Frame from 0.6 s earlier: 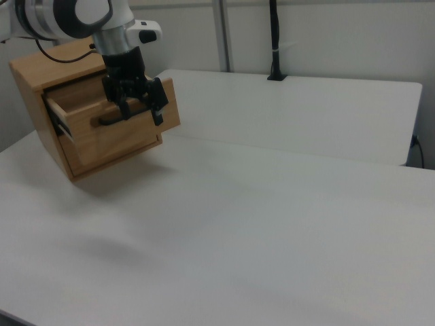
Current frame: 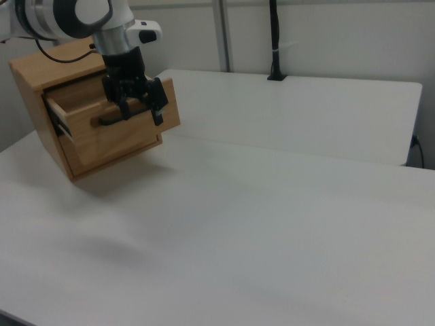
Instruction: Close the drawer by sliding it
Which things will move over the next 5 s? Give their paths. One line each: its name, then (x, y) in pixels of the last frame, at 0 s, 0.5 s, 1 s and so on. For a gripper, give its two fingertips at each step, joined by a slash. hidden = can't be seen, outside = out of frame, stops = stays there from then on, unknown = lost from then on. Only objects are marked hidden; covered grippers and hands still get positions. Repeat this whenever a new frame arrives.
wooden drawer with black handle: (116, 117) (116, 117) (116, 117) (116, 117) (115, 117) (113, 115) (108, 110) (100, 103) (92, 96) stops
robot gripper: (127, 118)/(159, 124) (129, 119)/(158, 125) (130, 120)/(157, 126) (139, 122)/(158, 126) (154, 124)/(158, 125) (144, 124)/(148, 124) (134, 121)/(138, 120) (123, 116)/(127, 115) (112, 111)/(116, 110) (114, 106)/(118, 105) (115, 102)/(119, 101)

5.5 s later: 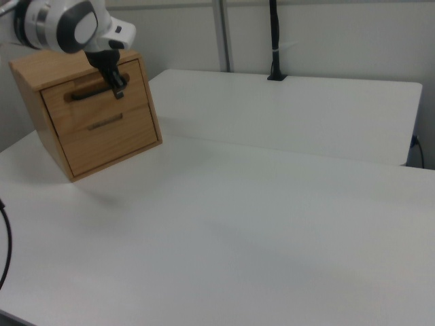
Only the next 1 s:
robot gripper: (117, 97)/(121, 96) (119, 105)/(129, 107) (122, 113)/(137, 118)

